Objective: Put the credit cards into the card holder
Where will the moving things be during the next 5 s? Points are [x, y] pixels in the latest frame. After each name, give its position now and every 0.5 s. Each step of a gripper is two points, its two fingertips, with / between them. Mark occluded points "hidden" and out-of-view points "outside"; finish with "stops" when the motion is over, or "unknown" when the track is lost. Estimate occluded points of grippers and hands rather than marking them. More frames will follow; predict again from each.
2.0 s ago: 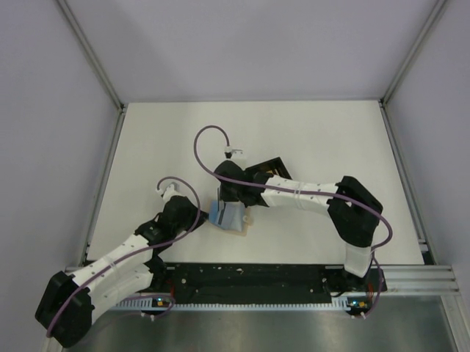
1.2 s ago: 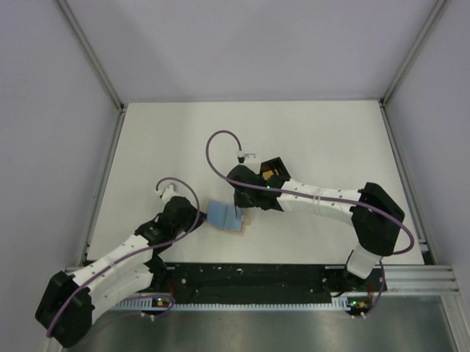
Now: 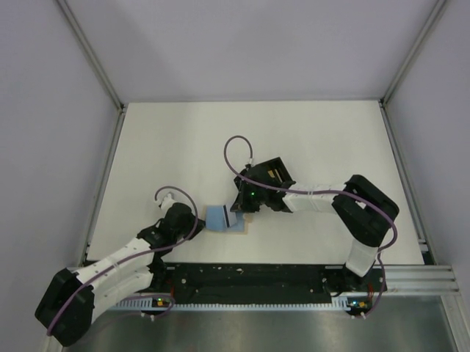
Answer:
robot's right gripper: [232, 209]/[232, 209] [233, 210]/[233, 210] [230, 213]/[230, 213] [231, 215]/[231, 215] [230, 217]/[230, 217] [233, 218]/[233, 218] [237, 219]/[237, 219] [229, 219]/[230, 219] stops

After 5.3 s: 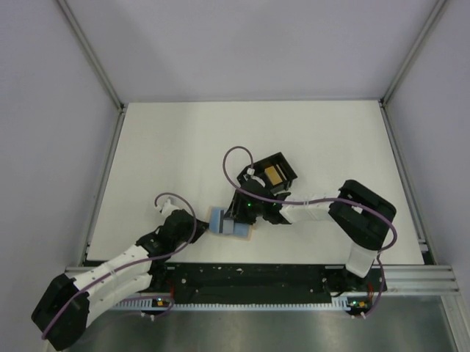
blue and tan card holder: [230, 224] [230, 224] [230, 224] [228, 223] [226, 221] [226, 216] [225, 213] stops
grey card with black stripe: [226, 222] [225, 223] [220, 222] [217, 221] [214, 219] [215, 215] [215, 211] stops
black card tray: [267, 174] [267, 174] [267, 174] [266, 176] [265, 180] [266, 181] [267, 181] [266, 182] [264, 182] stops
robot's left gripper: [208, 225]/[208, 225] [208, 226]/[208, 226] [208, 226]/[208, 226] [208, 226]/[208, 226] [203, 224]/[203, 224] [203, 218]/[203, 218] [204, 217]/[204, 217] stops
robot's right gripper: [225, 217]/[233, 220] [222, 220]/[232, 222] [218, 222]/[226, 223] [220, 223]/[227, 224] [246, 176]/[262, 176] [246, 180]/[261, 179] [242, 184]/[256, 183] [242, 183]/[254, 182] [245, 182]/[252, 182] [245, 182]/[252, 182] [241, 184]/[253, 184]

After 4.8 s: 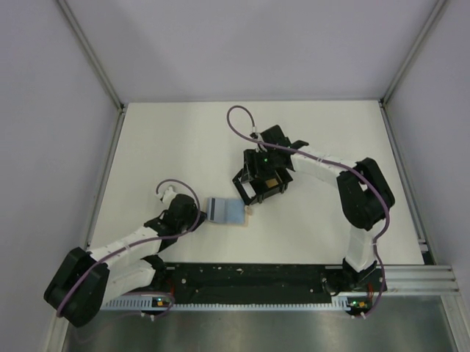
robot's right gripper: [242, 182]/[255, 181] [242, 184]/[252, 184] [243, 182]/[250, 182] [243, 181]/[250, 181] [242, 184]/[252, 184] [246, 182]/[248, 182] [253, 178]/[254, 178] [249, 177]/[258, 176] [242, 187]/[252, 187] stops

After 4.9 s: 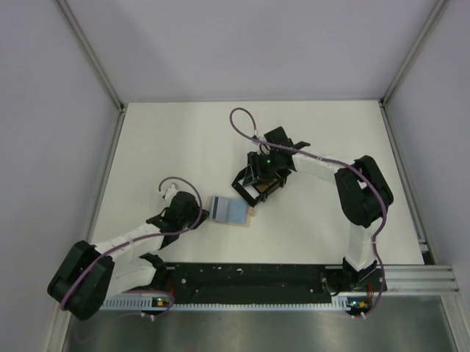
dark grey card: [250, 188] [252, 185] [254, 183] [256, 185] [256, 187] [256, 187] [256, 188] [255, 187] [255, 183] [257, 180] [257, 178]
robot's right gripper: [243, 185]/[251, 185] [248, 183]/[249, 183] [250, 180]/[250, 180] [249, 181]/[250, 181] [251, 176]/[261, 176] [243, 186]/[252, 186] [242, 189]/[250, 189] [244, 188]/[248, 188] [247, 185]/[248, 185] [250, 182]/[251, 182] [250, 186]/[251, 186]

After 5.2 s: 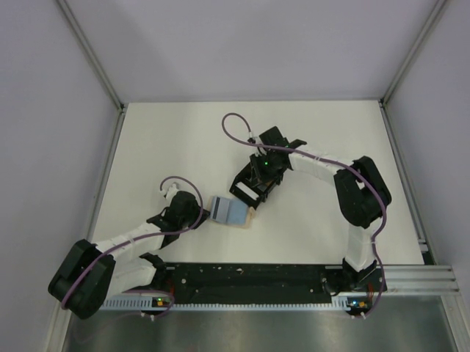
blue and tan card holder: [231, 211] [231, 214] [231, 216] [231, 220] [233, 223] stops
grey card with black stripe: [220, 209] [220, 212] [220, 214] [220, 217] [223, 219] stops
dark grey card: [256, 177] [256, 173] [256, 169] [243, 186] [220, 195] [216, 202] stops
robot's right gripper: [251, 186]/[253, 186] [254, 186]/[254, 186] [257, 169]/[257, 169] [233, 193]/[233, 193] [218, 199]/[218, 199] [217, 198]/[217, 198] [219, 201]/[219, 201] [217, 199]/[217, 199] [220, 202]/[220, 202] [220, 196]/[221, 196] [219, 197]/[219, 197]

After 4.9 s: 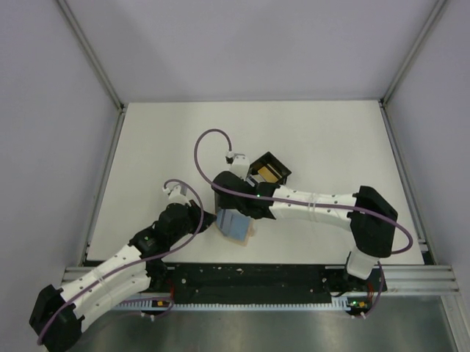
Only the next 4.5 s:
grey card with black stripe: [225, 221] [225, 221] [225, 222] [227, 222] [227, 222] [228, 223] [228, 223] [237, 232] stops
dark grey card: [217, 202] [222, 207] [221, 209] hidden hidden hidden hidden hidden [239, 226] [235, 226]
robot's left gripper: [215, 216]/[215, 216] [214, 217]/[214, 217] [216, 216]/[216, 216] [217, 216]/[217, 216] [218, 216]/[218, 216] [222, 214]/[222, 214] [222, 213]/[222, 213] [211, 229]/[211, 229] stops
robot's right gripper: [218, 197]/[219, 197] [224, 199]/[224, 199] [222, 202]/[222, 202] [223, 205]/[223, 205] [235, 204]/[235, 204] [225, 200]/[225, 200] [228, 206]/[228, 206] [240, 211]/[240, 211] [244, 225]/[244, 225] [236, 223]/[236, 223]

